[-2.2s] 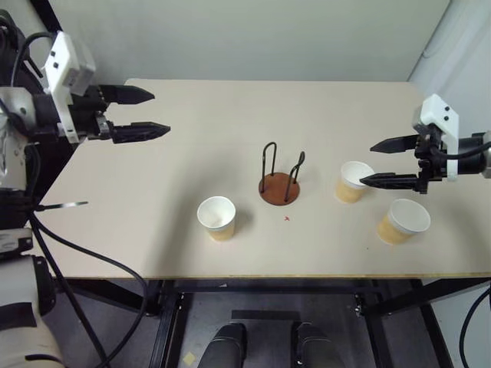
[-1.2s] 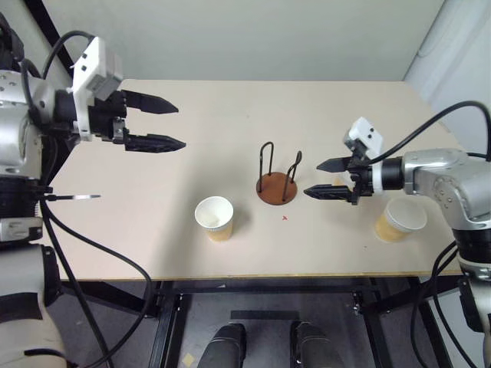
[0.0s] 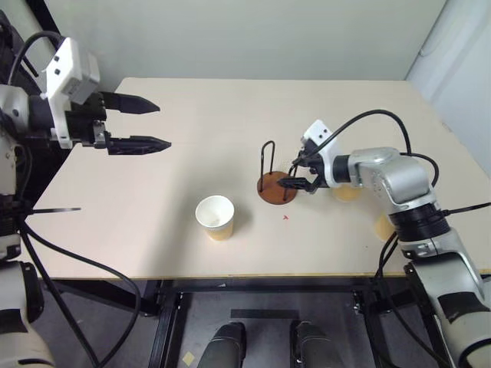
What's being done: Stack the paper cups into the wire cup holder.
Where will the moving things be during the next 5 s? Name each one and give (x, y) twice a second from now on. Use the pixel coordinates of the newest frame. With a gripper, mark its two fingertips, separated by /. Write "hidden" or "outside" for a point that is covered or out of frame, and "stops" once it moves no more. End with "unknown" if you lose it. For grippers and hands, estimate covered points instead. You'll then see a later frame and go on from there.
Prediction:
wire cup holder with wooden base: (278, 177) (284, 181) (293, 198) (295, 202) stops
paper cup with tan sleeve: (351, 181) (353, 181) (354, 181) (354, 181) (354, 181) (354, 181) (354, 177) (354, 161) (354, 146) (340, 128) (319, 153)
left gripper: (160, 110)/(172, 144) (162, 121)/(172, 155) (174, 136)/(180, 171) (180, 140)/(185, 175) (184, 140)/(188, 175) (187, 136)/(191, 171) (189, 130)/(194, 166) (187, 131)/(192, 166) (184, 131)/(190, 166) (185, 132)/(191, 166) (189, 132)/(194, 167)
right gripper: (292, 163)/(276, 182) (293, 173)/(288, 180) (303, 191)/(301, 195) (317, 202)/(313, 212) (335, 200)/(329, 219) (353, 178)/(346, 207) (357, 158)/(352, 188) (361, 152)/(354, 175) (365, 146)/(356, 162) (355, 135)/(344, 149) (332, 160)/(325, 173)

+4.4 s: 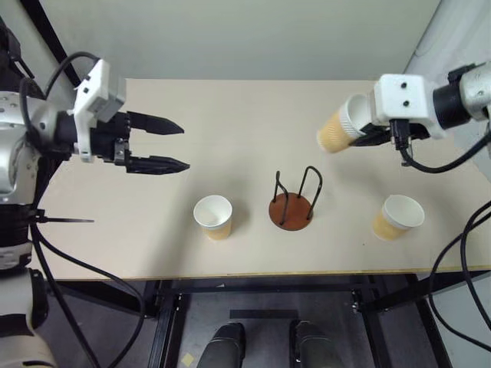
paper cup with tan sleeve: (344, 123) (323, 148) (305, 172) (298, 192) (296, 195) stops
paper cup with tan sleeve: (214, 217) (215, 217) (216, 216) (216, 216) (215, 217) (214, 217) (214, 217) (214, 217) (214, 217) (214, 214) (216, 193)
left gripper: (184, 132)/(190, 166) (188, 132)/(194, 167) (192, 133)/(197, 167) (194, 133)/(198, 167) (192, 157)/(192, 194) (191, 193)/(184, 230) (196, 201)/(188, 237) (204, 198)/(193, 234) (212, 207)/(199, 239) (214, 213)/(206, 234) (211, 200)/(213, 207)
right gripper: (359, 130)/(348, 144) (336, 155)/(329, 168) (315, 173)/(311, 188) (295, 161)/(300, 192) (298, 128)/(301, 163) (308, 106)/(312, 143) (312, 105)/(316, 143) (316, 107)/(320, 145) (315, 110)/(318, 147) (318, 116)/(321, 152) (327, 127)/(329, 160)

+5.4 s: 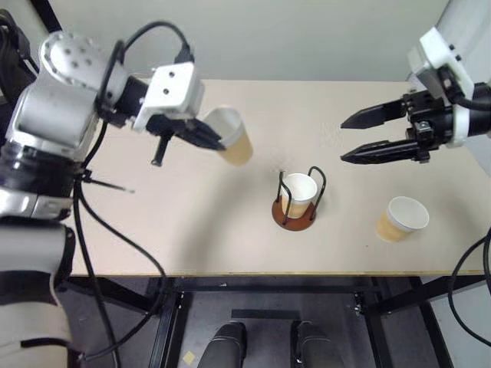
wire cup holder with wooden base: (296, 202) (302, 203) (307, 203) (309, 203) (309, 203) (307, 204) stops
paper cup with tan sleeve: (298, 195) (304, 197) (309, 197) (311, 197) (311, 198) (309, 199) stops
paper cup with tan sleeve: (228, 136) (293, 122) (316, 139) (317, 162) (316, 171) (313, 185) (311, 194) (312, 195) (312, 195) (308, 195) (308, 196)
paper cup with tan sleeve: (403, 219) (410, 222) (414, 222) (415, 222) (417, 223) (419, 224) (421, 225) (423, 226) (423, 226) (417, 224) (418, 223)
left gripper: (222, 140)/(226, 149) (287, 122)/(289, 133) (309, 139)/(310, 151) (311, 162)/(311, 173) (312, 169)/(309, 180) (313, 172)/(304, 187) (322, 159)/(299, 192) (284, 84)/(274, 131) (256, 90)/(248, 138) (241, 100)/(233, 149) (219, 102)/(215, 149)
right gripper: (341, 127)/(340, 158) (364, 133)/(361, 163) (368, 134)/(361, 165) (369, 134)/(362, 165) (379, 134)/(371, 165) (380, 136)/(372, 166) (384, 137)/(374, 168) (417, 185)/(411, 215) (434, 210)/(432, 247) (416, 210)/(415, 245) (411, 225)/(404, 237)

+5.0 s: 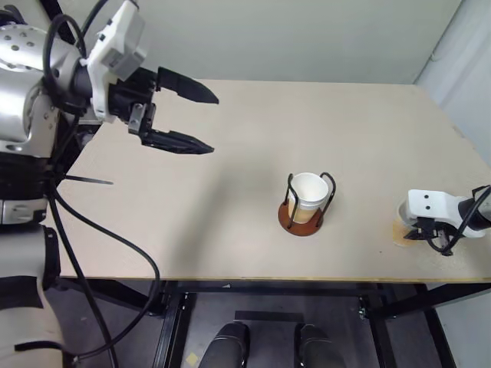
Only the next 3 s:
paper cup with tan sleeve: (418, 223) (396, 124) (330, 149) (319, 166) (313, 175) (304, 192) (302, 191)
left gripper: (219, 102)/(215, 149) (209, 93)/(206, 140) (211, 91)/(209, 139) (213, 92)/(211, 140) (214, 94)/(212, 141) (198, 92)/(201, 135) (124, 74)/(150, 96)
right gripper: (411, 225)/(404, 237) (406, 132)/(387, 148) (339, 156)/(329, 173) (325, 175)/(319, 188) (315, 181)/(316, 196) (312, 172)/(324, 198) (389, 131)/(375, 144)

